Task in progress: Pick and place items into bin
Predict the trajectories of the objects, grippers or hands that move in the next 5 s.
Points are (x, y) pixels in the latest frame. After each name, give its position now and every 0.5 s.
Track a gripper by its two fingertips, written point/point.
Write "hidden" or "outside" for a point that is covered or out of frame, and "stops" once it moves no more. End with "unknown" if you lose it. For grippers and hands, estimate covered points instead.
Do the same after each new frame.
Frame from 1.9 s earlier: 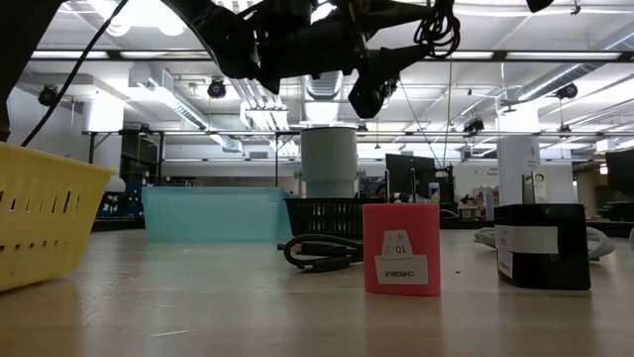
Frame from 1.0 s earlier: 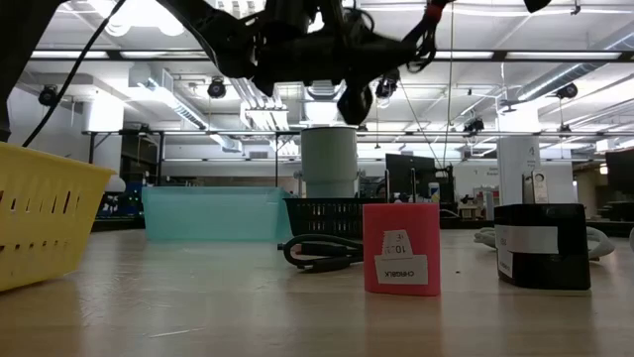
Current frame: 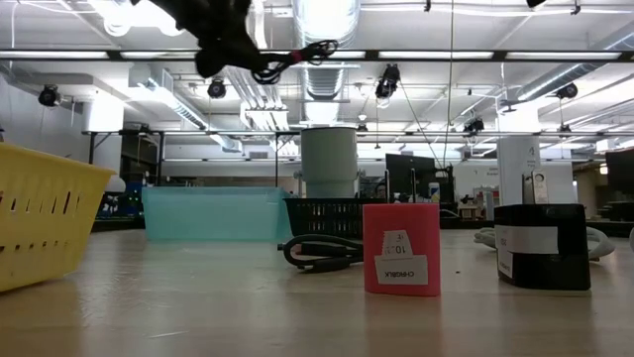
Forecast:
black coiled cable with red tie: (294, 59) (249, 125) (225, 184) (215, 227) stops
white coiled cable: (545, 243) (545, 243) (545, 243) (545, 243) (545, 243) (545, 243) (544, 243) (543, 242) (542, 242) (496, 178) (419, 70)
robot's left gripper: (265, 69)/(265, 68) (224, 110)/(224, 110) (211, 157)/(212, 156) (259, 110)/(265, 94) (301, 36)/(299, 14) (301, 35)/(297, 13) (300, 35)/(296, 14) (297, 43)/(294, 22) (297, 43)/(293, 22) (297, 44)/(293, 22) (299, 38)/(294, 16)
robot's right gripper: outside outside outside outside outside (475, 66)/(487, 86) (515, 160)/(540, 178) (525, 235)/(556, 240) (553, 242)/(559, 243) (490, 172)/(490, 173) outside

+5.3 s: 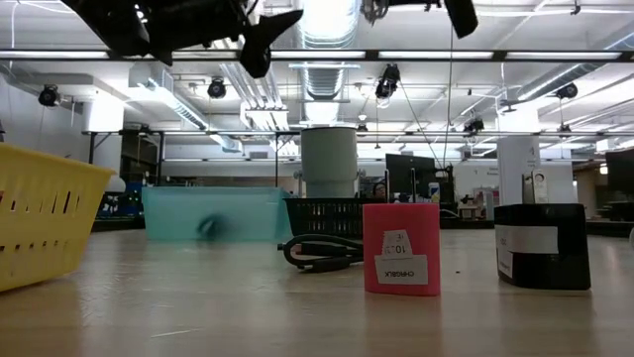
white coiled cable: (373, 6) (342, 14) (340, 18) (338, 17) (330, 25) (294, 67) (268, 120) (241, 172) hidden hidden hidden
robot's left gripper: (301, 13)/outside (328, 25)/outside (344, 27)/outside (347, 8)/(347, 3) (344, 5)/(343, 2) (317, 63)/(317, 60) (248, 135)/(250, 133) (231, 171)/(236, 169) (237, 164)/(246, 158) (249, 152)/(261, 142) (250, 151)/(262, 140)
robot's right gripper: (374, 2)/(374, 2) (344, 12)/(344, 12) (342, 14)/(342, 14) (341, 15)/(341, 15) (331, 1)/(338, 15) (333, 11)/(345, 39) (338, 24)/(351, 51) (338, 25)/(350, 50) (338, 23)/(350, 49) (426, 35)/(451, 69) outside

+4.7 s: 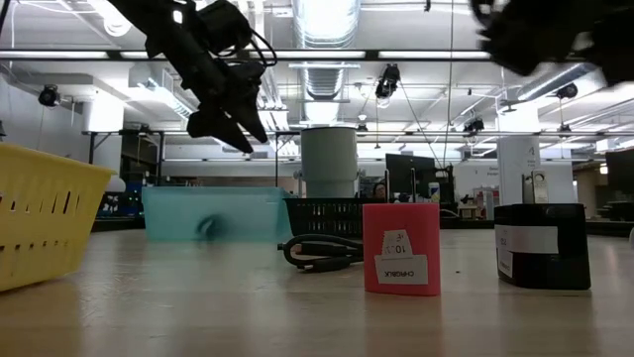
white coiled cable: (632, 240) (632, 240) (632, 240) (629, 234) (475, 97) (395, 8) (391, 10) (378, 8) (369, 3) (362, 0) (361, 2)
robot's left gripper: (251, 151)/(263, 140) (250, 151)/(262, 141) (250, 151)/(262, 141) (250, 151)/(262, 141) (289, 109)/(291, 87) (330, 20)/outside (356, 16)/outside (363, 28)/outside (365, 36)/outside (365, 35)/outside (364, 20)/outside
robot's right gripper: (571, 67)/(615, 86) outside outside outside (457, 112)/(460, 114) outside outside outside outside outside outside

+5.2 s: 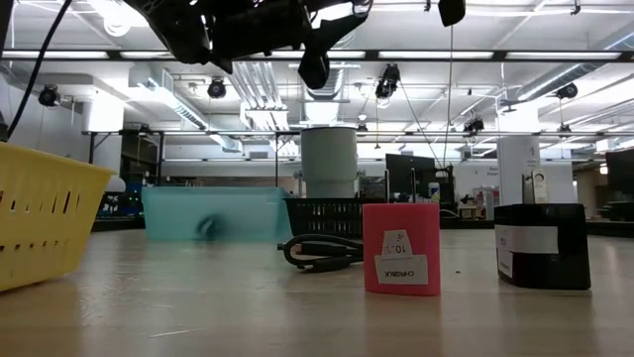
white coiled cable: (361, 3) (362, 12) (363, 20) (297, 52) (261, 114) (249, 171) (248, 189) hidden hidden hidden hidden
robot's left gripper: (363, 16)/outside (362, 9)/(362, 5) (349, 26)/(349, 25) (278, 67)/(278, 66) (222, 109)/(222, 109) (223, 169)/(223, 170) (228, 174)/(226, 179) (245, 131)/(247, 130) (241, 98)/(243, 90) (241, 103)/(245, 92) (240, 105)/(245, 95)
robot's right gripper: outside outside outside outside/(372, 1) outside/(373, 5) outside/(372, 4) outside/(372, 3) outside outside (413, 115)/(394, 142) (405, 206)/(377, 210)

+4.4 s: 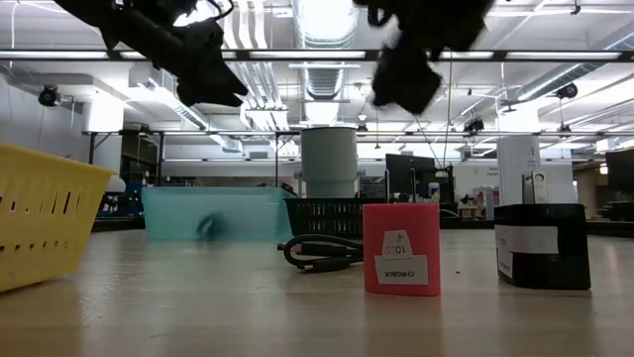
black coiled cable: (345, 253) (345, 253) (345, 253) (371, 252) hidden hidden hidden hidden hidden hidden hidden
robot's left gripper: (241, 103)/(245, 92) (240, 105)/(245, 94) (240, 105)/(245, 95) (240, 105)/(245, 94) (254, 83)/(255, 66) outside outside outside outside outside (300, 49)/(300, 49)
robot's right gripper: (388, 64)/(373, 102) (407, 194)/(382, 203) (410, 267)/(383, 260) (425, 248)/(424, 248) (330, 52)/(330, 52) outside outside outside outside outside outside/(319, 8)

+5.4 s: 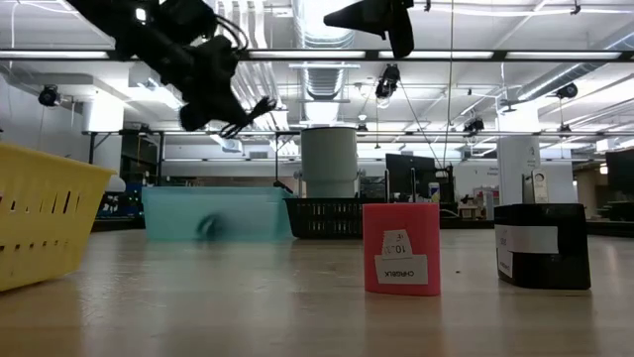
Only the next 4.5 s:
black coiled cable: (248, 117) (230, 176) (225, 220) (224, 229) stops
black charger block with white label: (542, 245) (542, 245) (542, 245) (542, 245) (542, 245) (542, 245) (540, 245) (532, 243) (447, 197) (350, 144)
robot's left gripper: (249, 121)/(249, 120) (217, 171)/(220, 168) (215, 164)/(227, 152) (217, 162)/(230, 149) stops
robot's right gripper: outside/(322, 19) outside/(322, 20) outside outside/(443, 18) (570, 44)/(506, 125) (578, 223)/(530, 245) (542, 223)/(508, 238) (525, 230)/(502, 236) (439, 178)/(438, 187) (345, 134)/(351, 140)

